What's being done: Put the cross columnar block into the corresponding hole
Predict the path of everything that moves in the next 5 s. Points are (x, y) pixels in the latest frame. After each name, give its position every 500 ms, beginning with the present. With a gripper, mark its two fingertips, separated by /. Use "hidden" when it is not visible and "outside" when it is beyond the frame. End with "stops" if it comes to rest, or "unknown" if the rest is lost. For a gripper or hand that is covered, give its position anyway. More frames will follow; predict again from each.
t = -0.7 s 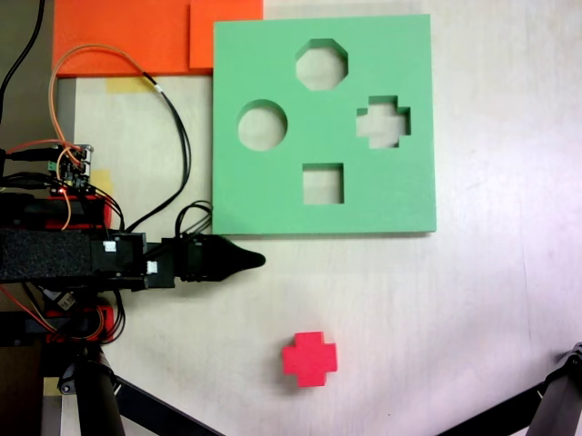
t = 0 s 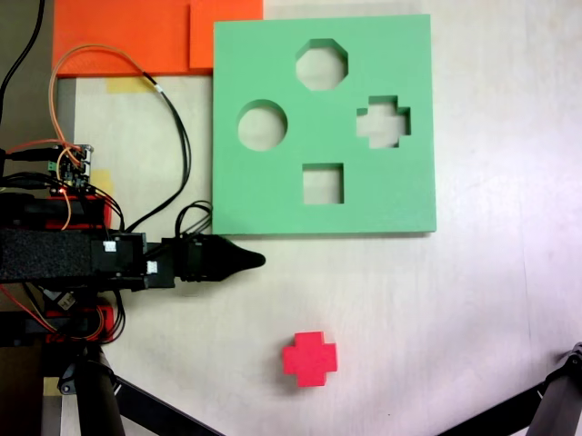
red cross-shaped block: (310, 360) (310, 360) (310, 360) (310, 360) (310, 360) (310, 360) (311, 358) (308, 329) (332, 239) (379, 153) (381, 123)
black robot gripper: (264, 260)/(265, 261) (269, 270)/(268, 298) (273, 279)/(272, 335) (281, 293)/(277, 376) (297, 319)/(292, 408) (308, 329)/(304, 413) (311, 331)/(308, 399) (309, 302)/(305, 358) (330, 209)/(325, 269) (370, 121)/(367, 183) (372, 93)/(369, 154)

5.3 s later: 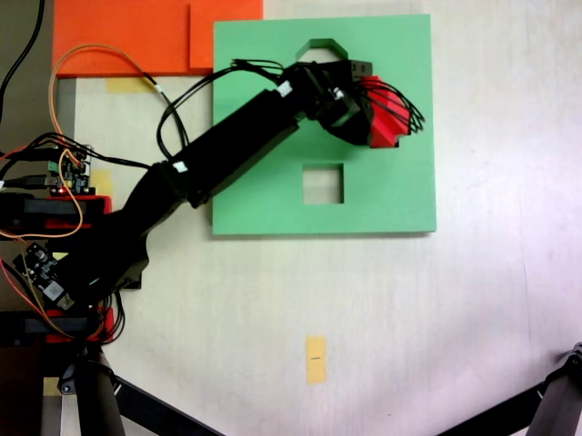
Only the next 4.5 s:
black robot gripper: (372, 83)/(368, 142) (372, 80)/(369, 139) (369, 78)/(369, 137) (363, 78)/(364, 138) (370, 83)/(369, 142) (380, 88)/(379, 145) (358, 80)/(363, 165) (313, 106)/(330, 185) (282, 204)/(289, 235) (264, 263)/(265, 265)

